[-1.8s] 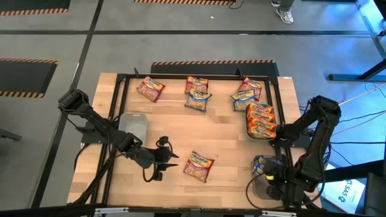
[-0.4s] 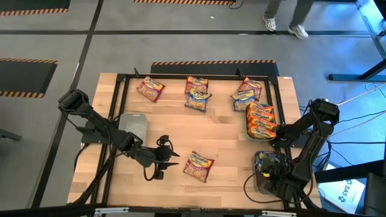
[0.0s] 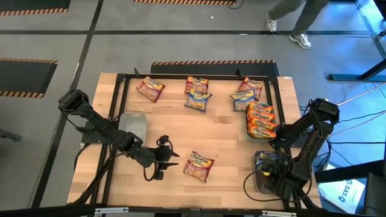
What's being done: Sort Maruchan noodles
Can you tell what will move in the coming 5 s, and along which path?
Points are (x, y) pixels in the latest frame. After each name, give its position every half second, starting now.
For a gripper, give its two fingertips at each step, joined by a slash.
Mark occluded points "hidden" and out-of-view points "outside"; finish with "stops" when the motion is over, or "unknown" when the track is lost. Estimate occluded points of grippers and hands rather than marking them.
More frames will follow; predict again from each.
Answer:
blue Maruchan noodle packet: (198, 100) (198, 100) (198, 100) (198, 100) (198, 100) (198, 100) (198, 100) (197, 104) (196, 114) (194, 123) (191, 125)
robot's left gripper: (180, 157)/(179, 164) (180, 157)/(179, 164) (180, 157)/(179, 164) (183, 146)/(183, 153) (184, 122)/(186, 130) (182, 106)/(185, 113) (183, 102)/(186, 108) (183, 101)/(187, 108) (185, 106)/(187, 113) (179, 116)/(181, 122) (180, 123)/(182, 129)
robot's right gripper: (268, 174)/(272, 167) (269, 168)/(274, 160) (270, 176)/(276, 168) (243, 155)/(249, 147) (218, 131)/(224, 124) (203, 112)/(207, 105) (199, 103)/(200, 101) (201, 108)/(201, 107) (197, 120)/(197, 120) (203, 111)/(204, 111) (201, 121)/(201, 121)

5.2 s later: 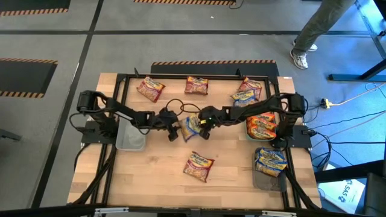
blue Maruchan noodle packet: (190, 127) (189, 128) (190, 129) (193, 130) (194, 130) (194, 130) (195, 129) (196, 128) (196, 127) (215, 136) (238, 148)
robot's left gripper: (179, 121)/(181, 127) (176, 119)/(179, 125) (179, 123)/(180, 129) (179, 123)/(181, 129) (183, 122)/(184, 129) (183, 122)/(184, 129) (186, 125)/(187, 131) (187, 125)/(188, 131) (187, 124)/(188, 130) (184, 121)/(185, 128) (184, 121)/(185, 128)
robot's right gripper: (198, 126)/(199, 124) (198, 128)/(201, 119) (195, 134)/(200, 127) (201, 137)/(206, 130) (202, 134)/(207, 130) (199, 131)/(205, 129) (194, 132)/(200, 129) (195, 131)/(199, 128) (195, 129)/(197, 127) (208, 131)/(210, 128) (234, 147)/(233, 143)

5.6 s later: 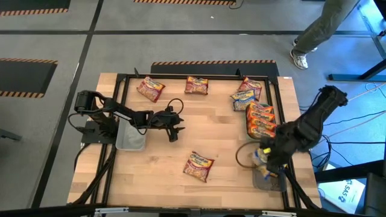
blue Maruchan noodle packet: (244, 100) (244, 100) (244, 100) (244, 100) (244, 100) (244, 100) (244, 100) (244, 100) (244, 100) (239, 101) (221, 112)
robot's right gripper: (267, 165)/(269, 160) (278, 173)/(279, 168) (275, 171)/(275, 166) (275, 169)/(276, 160) (273, 169)/(274, 159) (274, 169)/(275, 160) (260, 160)/(264, 150) (244, 118)/(249, 110) (242, 100)/(246, 96) (238, 100)/(239, 99) (220, 109)/(220, 108)

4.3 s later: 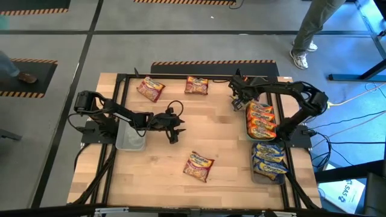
blue Maruchan noodle packet: (244, 100) (229, 107) (214, 118) (209, 122) (209, 121) (208, 125) (206, 131) (205, 135) stops
robot's left gripper: (185, 123)/(186, 130) (186, 122)/(187, 129) (186, 122)/(188, 129) (189, 122)/(190, 129) (197, 126)/(198, 133) (197, 127)/(198, 133) (190, 121)/(191, 128) (187, 126)/(188, 133) (189, 126)/(191, 133) (195, 124)/(197, 131) (195, 124)/(197, 131)
robot's right gripper: (244, 98)/(246, 97) (228, 103)/(228, 103) (209, 115)/(210, 114) (211, 111)/(211, 111) (217, 111)/(222, 105) (215, 113)/(220, 107) (210, 123)/(215, 118) (208, 133)/(211, 126) (207, 133)/(211, 126) (212, 131)/(216, 124) (211, 137)/(215, 127)

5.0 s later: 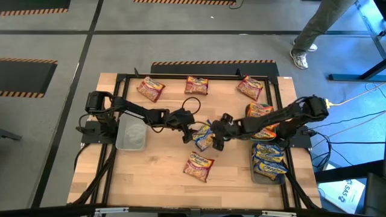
robot's left gripper: (195, 124)/(197, 131) (195, 122)/(198, 129) (196, 126)/(199, 132) (200, 133)/(202, 137) (202, 133)/(203, 136) (203, 134)/(203, 134) (202, 133)/(202, 133) (204, 138)/(204, 138) (206, 135)/(206, 135) (207, 133)/(207, 133) (208, 130)/(207, 133)
robot's right gripper: (211, 137)/(215, 127) (214, 139)/(219, 129) (213, 138)/(218, 128) (212, 138)/(217, 128) (212, 138)/(217, 128) (212, 138)/(216, 128) (214, 137)/(217, 126) (214, 140)/(215, 130) (212, 145)/(210, 136) (210, 141)/(209, 135) (210, 139)/(209, 136)

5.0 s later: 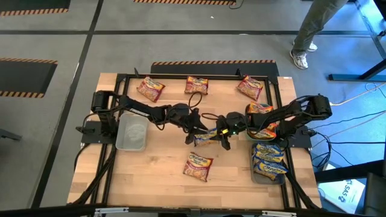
blue Maruchan noodle packet: (206, 137) (206, 136) (212, 129) (212, 123) (207, 123) (205, 123) (204, 125) stops
robot's left gripper: (208, 130)/(207, 133) (205, 122)/(204, 130) (197, 121)/(196, 129) (200, 118)/(200, 128) (204, 120)/(203, 131) (204, 121)/(204, 128) (200, 125)/(200, 129) stops
robot's right gripper: (210, 139)/(209, 136) (211, 138)/(211, 135) (219, 130)/(219, 126) (215, 127)/(215, 123) (209, 125)/(209, 121) (207, 127)/(207, 123) (215, 132)/(215, 120) (204, 131)/(205, 119) (198, 132)/(200, 121) (199, 129)/(200, 124) (201, 128)/(202, 124)

